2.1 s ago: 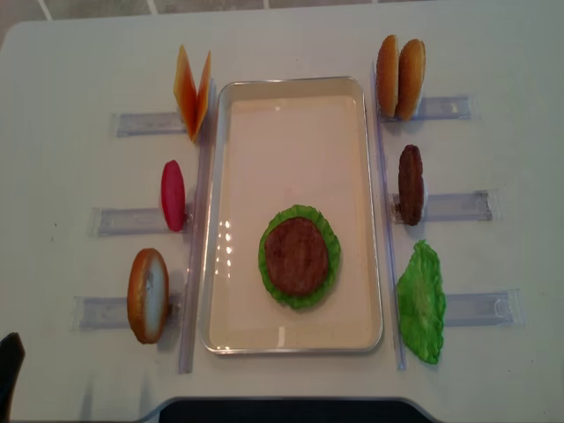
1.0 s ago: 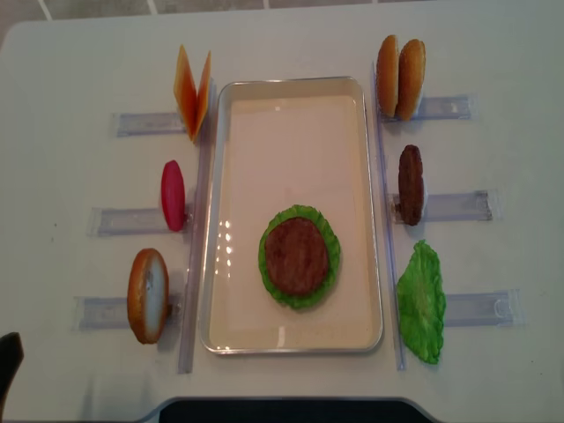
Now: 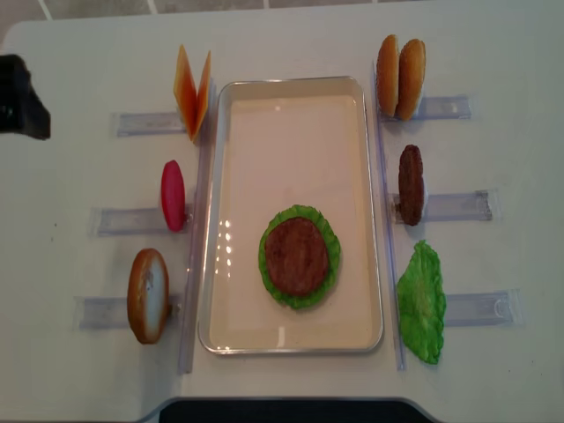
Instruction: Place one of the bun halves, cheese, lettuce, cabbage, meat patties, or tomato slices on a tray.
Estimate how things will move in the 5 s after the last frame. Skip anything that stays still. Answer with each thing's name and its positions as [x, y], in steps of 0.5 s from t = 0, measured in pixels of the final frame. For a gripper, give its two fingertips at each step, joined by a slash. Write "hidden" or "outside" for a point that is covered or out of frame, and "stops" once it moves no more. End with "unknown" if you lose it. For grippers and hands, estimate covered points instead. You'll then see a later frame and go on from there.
black robot gripper: [0, 145]/[48, 137] [45, 86]/[96, 77] [85, 53]/[133, 41] [83, 53]/[131, 43] [103, 55]/[152, 48] [143, 58]/[194, 54] [183, 61]/[235, 60] [183, 76]/[234, 79] [182, 91]/[232, 98] [190, 100]/[224, 104] [200, 85]/[207, 86]

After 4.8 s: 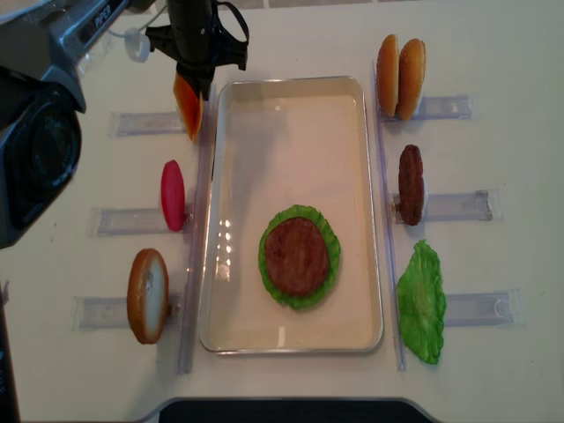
orange cheese slice: [200, 98] [208, 72] [229, 125] [264, 182] [293, 224] [296, 240] [297, 244] [294, 244] [290, 247] [287, 251] [287, 252]
black robot gripper: [198, 99]/[205, 100] [203, 61]/[210, 62] [221, 120]/[229, 121] [252, 186]/[259, 184] [278, 233]/[285, 227] [282, 249]/[289, 244] [283, 253]/[290, 247] [279, 251]/[286, 246] [275, 256]/[288, 248] [265, 258]/[286, 248] [235, 213]/[259, 210]

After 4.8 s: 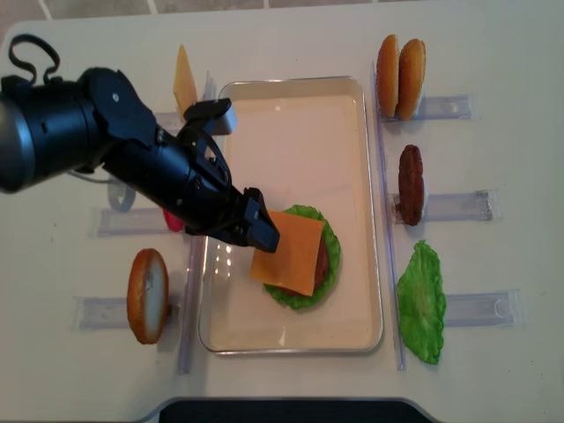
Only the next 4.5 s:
black robot gripper: [257, 251]/[276, 243] [199, 160]/[230, 163] [63, 145]/[115, 149] [24, 188]/[78, 190] [3, 243]/[55, 243] [0, 331]/[34, 329] [0, 358]/[15, 352] [0, 335]/[10, 327] [0, 338]/[16, 332] [0, 338]/[18, 332]

